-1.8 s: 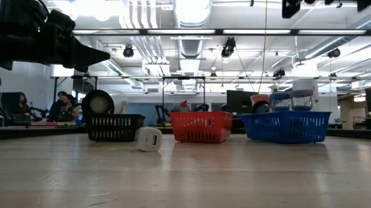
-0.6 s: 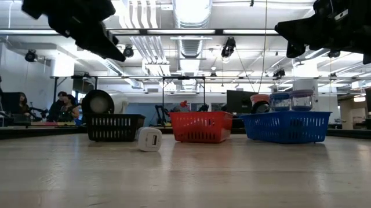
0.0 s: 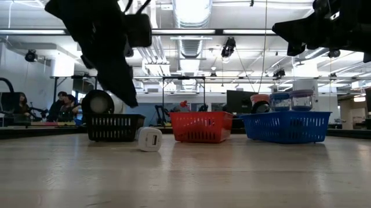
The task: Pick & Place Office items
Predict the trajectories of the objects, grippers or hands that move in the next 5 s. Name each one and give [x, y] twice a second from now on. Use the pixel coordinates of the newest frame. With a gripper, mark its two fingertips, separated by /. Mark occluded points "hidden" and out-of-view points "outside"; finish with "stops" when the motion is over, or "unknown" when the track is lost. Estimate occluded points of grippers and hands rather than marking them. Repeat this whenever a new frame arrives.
white USB charger: [149, 139] [149, 139] [174, 139] [268, 138] [319, 137] hidden hidden hidden hidden hidden hidden
robot's left gripper: [136, 103]/[133, 93] [152, 135]/[153, 130] [148, 145]/[148, 146] [153, 143]/[151, 144] [151, 143]/[151, 143] [155, 27]/[155, 26] [111, 26]/[111, 25] [106, 12]/[105, 12] [105, 20]/[105, 20] stops
robot's right gripper: [273, 26]/[272, 28] [273, 27]/[272, 28] [273, 30]/[271, 31] [273, 31]/[271, 32] [273, 32]/[271, 33] [274, 28]/[272, 29] [306, 30]/[304, 33] outside outside outside outside

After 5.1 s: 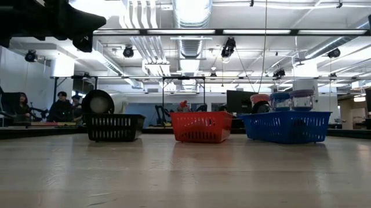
white USB charger: hidden hidden [286, 41] [211, 5] [191, 13] [180, 16] [178, 14] [178, 14] [178, 14] [178, 14] hidden
robot's left gripper: [105, 20]/[105, 20] [105, 20]/[105, 20] [106, 20]/[105, 19] [113, 31]/[105, 27] [141, 11]/[134, 5] [170, 7]/[165, 13] [175, 7]/[173, 13] [175, 10]/[173, 16] [176, 11]/[175, 14] [176, 11]/[175, 13] [173, 7]/[172, 9]
robot's right gripper: outside outside [277, 12]/[271, 21] [214, 3]/[211, 11] [191, 12]/[192, 14] [180, 15]/[182, 13] [178, 14]/[180, 12] [178, 14]/[180, 12] [178, 14]/[180, 12] [177, 14]/[180, 12] [179, 6]/[183, 5]

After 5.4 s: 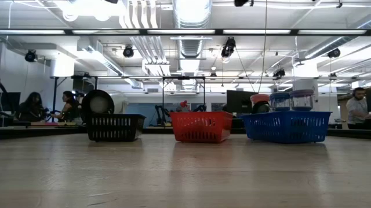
white USB charger: hidden hidden hidden [112, 45] [114, 97] hidden hidden hidden hidden hidden hidden
robot's left gripper: outside [110, 6]/[105, 1] [101, 28]/[97, 24] [111, 41]/[110, 37] [118, 95]/[115, 96] [118, 108]/[114, 110] [136, 67]/[131, 61] [117, 34]/[117, 34] [111, 35]/[110, 35] [111, 32]/[110, 32] [110, 41]/[110, 41]
robot's right gripper: outside outside [283, 15]/[283, 15] [281, 20]/[281, 20] [280, 21]/[280, 21] [280, 27]/[280, 27] [280, 27]/[280, 27] [264, 29]/[264, 29] [290, 39]/[291, 39] [305, 77]/[303, 77] [304, 115]/[300, 114]

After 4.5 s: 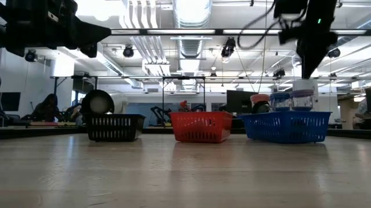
black power adapter: hidden hidden hidden hidden hidden [269, 21] [277, 25] [285, 30] [285, 39] [259, 27] [181, 58]
robot's left gripper: [111, 32]/[110, 32] [110, 41]/[110, 41] [109, 46]/[109, 46] [109, 47]/[109, 47] [109, 47]/[109, 47] [109, 47]/[109, 47] [109, 47]/[109, 47] [109, 47]/[109, 46] [109, 47]/[109, 46] [111, 36]/[110, 36] [110, 36]/[110, 36]
robot's right gripper: [305, 77]/[303, 77] [304, 115]/[300, 114] [304, 131]/[299, 130] [302, 138]/[298, 137] [291, 121]/[289, 120] [259, 36]/[258, 42] [272, 17]/[270, 25] [278, 28]/[275, 36] [278, 37]/[275, 44] [254, 27]/[253, 34] [177, 59]/[180, 62]

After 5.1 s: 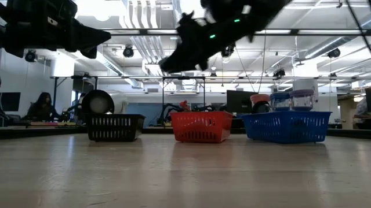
black power adapter: [166, 65] [133, 96] [132, 107] [132, 118] stops
robot's left gripper: [110, 36]/[110, 36] [110, 36]/[110, 35] [111, 35]/[110, 34] [106, 28]/[105, 28] [96, 27]/[96, 26] [99, 29]/[99, 29] [96, 26]/[96, 26] [100, 46]/[100, 46] [98, 44]/[98, 44] [98, 44]/[98, 44] [98, 48]/[98, 47]
robot's right gripper: [165, 66]/[169, 69] [132, 98]/[137, 98] [125, 104]/[133, 106] [128, 57]/[132, 63] outside/[200, 0] [268, 7]/[268, 8] [289, 11]/[288, 11] [292, 16]/[291, 16] [299, 20]/[299, 20] [297, 23]/[297, 23] [295, 24]/[295, 24]

